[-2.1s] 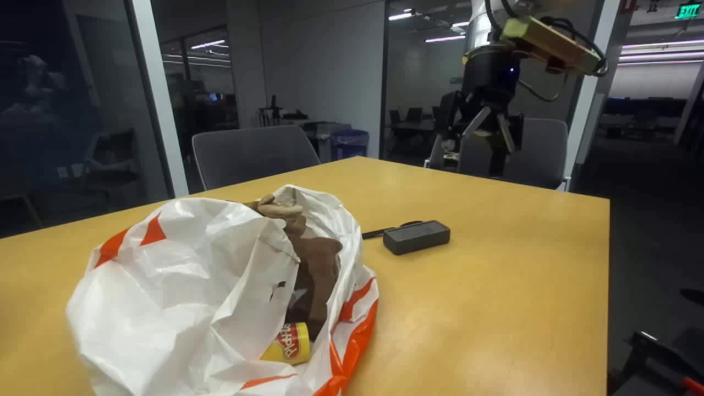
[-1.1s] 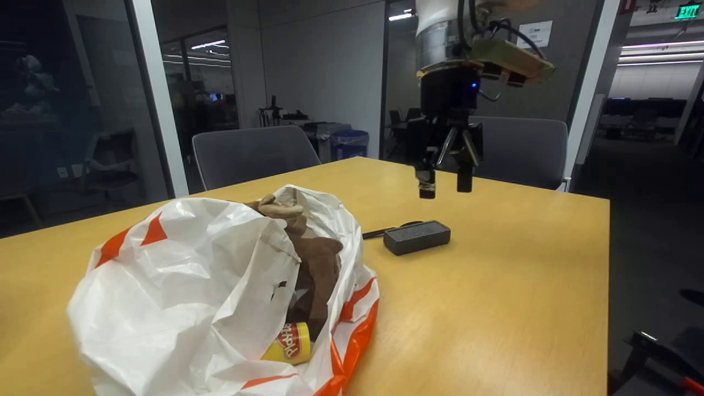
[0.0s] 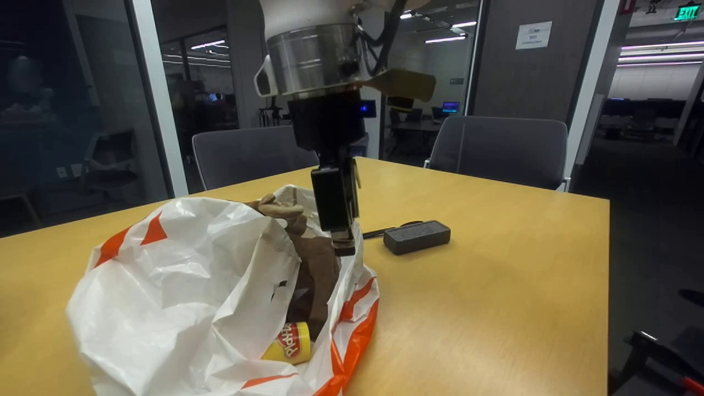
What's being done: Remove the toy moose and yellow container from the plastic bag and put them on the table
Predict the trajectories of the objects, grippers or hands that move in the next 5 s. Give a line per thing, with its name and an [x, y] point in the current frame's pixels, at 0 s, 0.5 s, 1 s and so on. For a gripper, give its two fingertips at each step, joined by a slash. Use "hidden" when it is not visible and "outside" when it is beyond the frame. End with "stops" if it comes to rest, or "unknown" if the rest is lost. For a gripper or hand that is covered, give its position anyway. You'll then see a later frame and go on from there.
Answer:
brown toy moose: [299, 262] [299, 262] [299, 259] [298, 255] [301, 247] [303, 204] [314, 145] [394, 115] [448, 131] [461, 212] [461, 212]
gripper: [351, 216]/[347, 250] [317, 236]/[330, 281] [310, 234]/[328, 276] [318, 250]/[331, 278] [325, 260]/[328, 268] [336, 240]/[338, 246] [342, 153]/[342, 158] [412, 103]/[411, 108] [489, 124]/[485, 132] [480, 143]/[466, 161] [441, 192]/[439, 217]

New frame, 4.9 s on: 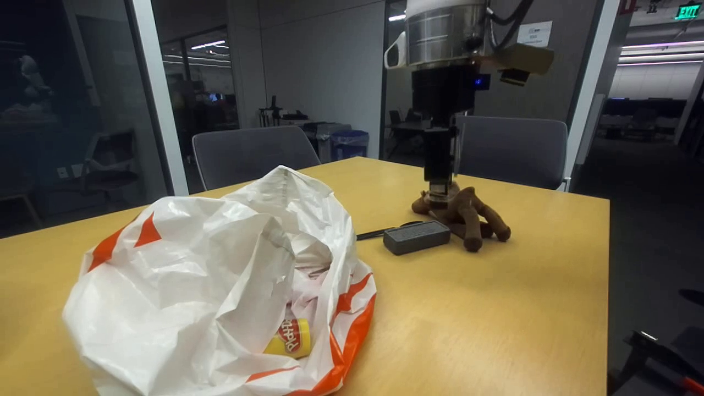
yellow Play-Doh container: [284, 338] [284, 338] [284, 338] [284, 338] [284, 338] [285, 339] [286, 340] [285, 338] [281, 323] [289, 300] [333, 244]
gripper: [444, 182]/[439, 205] [408, 234]/[422, 271] [353, 228]/[375, 274] [314, 240]/[340, 290] [288, 266]/[311, 316] [290, 283]/[305, 331] [287, 298]/[297, 345] [298, 323]/[308, 360] [301, 334]/[306, 356] [295, 292]/[297, 312] [354, 242]/[358, 260]

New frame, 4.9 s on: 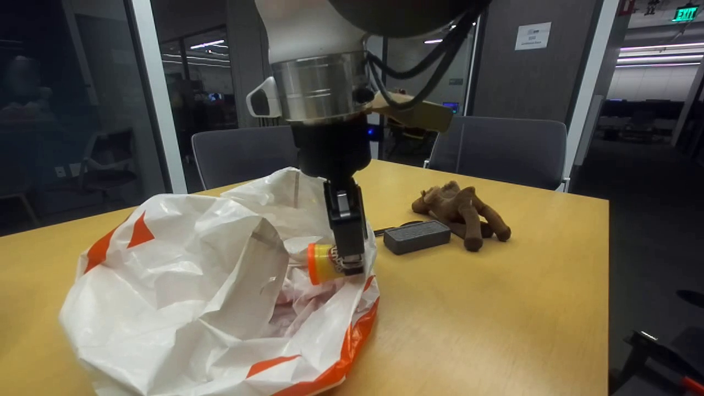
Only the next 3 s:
yellow Play-Doh container: [334, 261] [328, 199] [385, 142] [447, 162] [453, 208] [455, 238] [455, 246]
gripper: [348, 253]/[352, 271] [346, 193]/[347, 210] [406, 133]/[402, 146] [467, 161]/[461, 172] [473, 211]/[467, 223] [467, 227]/[457, 244] [458, 203]/[441, 226]

